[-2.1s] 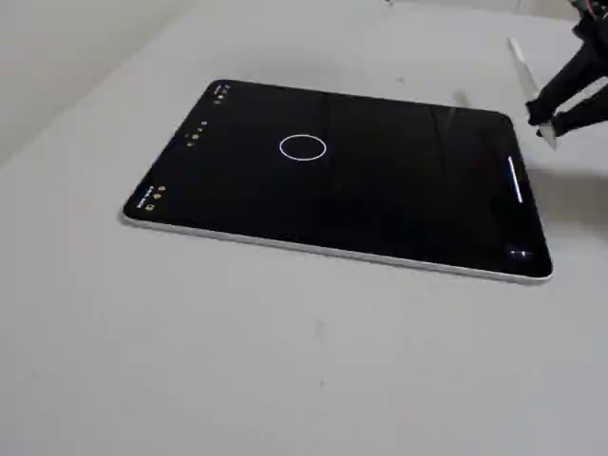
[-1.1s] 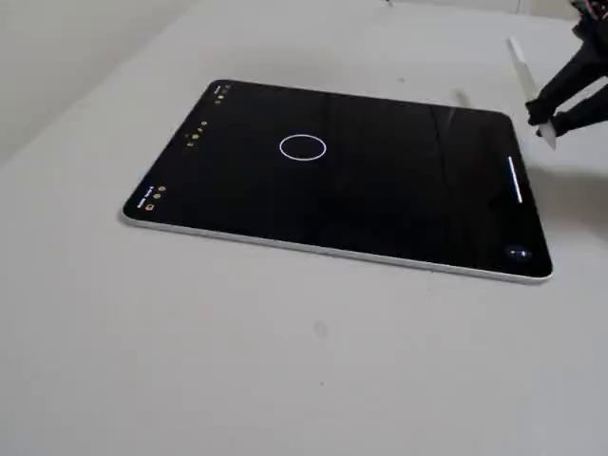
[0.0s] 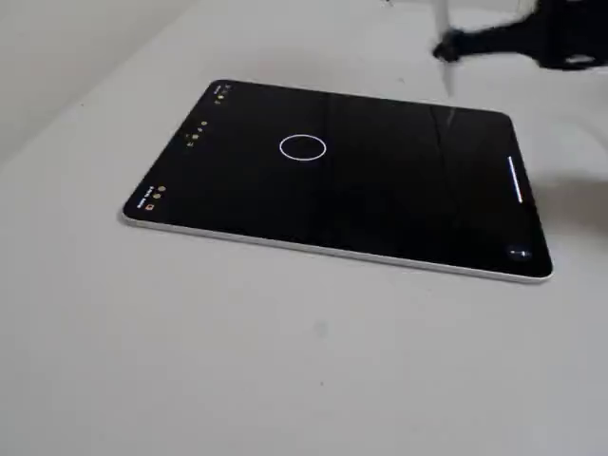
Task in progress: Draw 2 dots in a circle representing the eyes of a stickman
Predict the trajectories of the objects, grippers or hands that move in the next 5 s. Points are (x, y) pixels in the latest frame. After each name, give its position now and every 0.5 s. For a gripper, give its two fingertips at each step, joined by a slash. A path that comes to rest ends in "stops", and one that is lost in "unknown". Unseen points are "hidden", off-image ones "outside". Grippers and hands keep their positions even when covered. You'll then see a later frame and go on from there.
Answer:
white stylus pen: (443, 28) (318, 49) (281, 57) (275, 62) (275, 67) (278, 72) (279, 75) (279, 76) (279, 77) (283, 74) (283, 54)
black robot gripper: (445, 44)/(441, 53) (323, 70)/(319, 80) (287, 81)/(280, 91) (282, 88)/(277, 98) (282, 93)/(277, 104) (285, 100)/(282, 111) (287, 105)/(285, 116) (286, 106)/(284, 117) (285, 108)/(283, 120) (288, 103)/(286, 114) (287, 79)/(284, 90)

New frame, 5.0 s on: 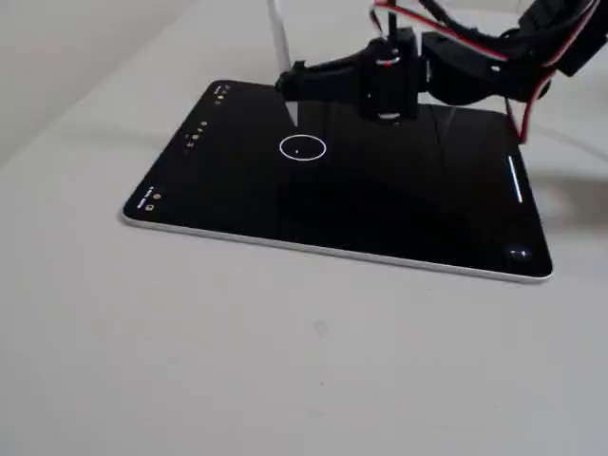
white stylus pen: (283, 54) (283, 70) (284, 72) (282, 62) (282, 68) (280, 69) (283, 47) (286, 25) (289, 7) hidden hidden
black robot gripper: (287, 79)/(284, 90) (293, 102)/(292, 114) (293, 103)/(292, 115) (291, 94)/(289, 106) (290, 99)/(288, 111) (289, 100)/(288, 112) (289, 72)/(287, 84) (289, 45)/(286, 55) (289, 23)/(285, 32) outside (557, 5)/(582, 4)

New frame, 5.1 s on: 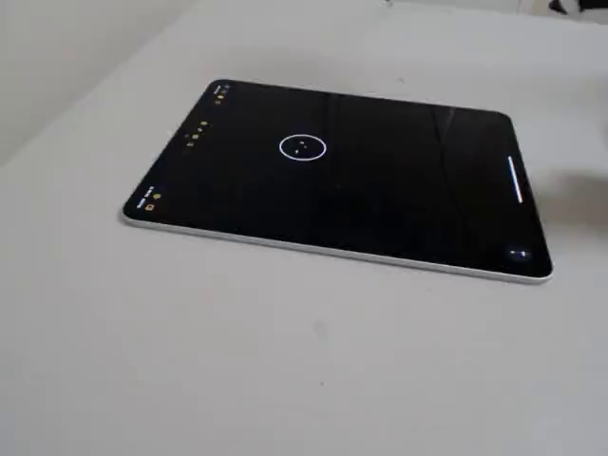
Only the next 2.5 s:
black robot gripper: (557, 5)/(582, 4) (552, 56)/(575, 61) (546, 107)/(568, 118) (545, 117)/(566, 129) stops

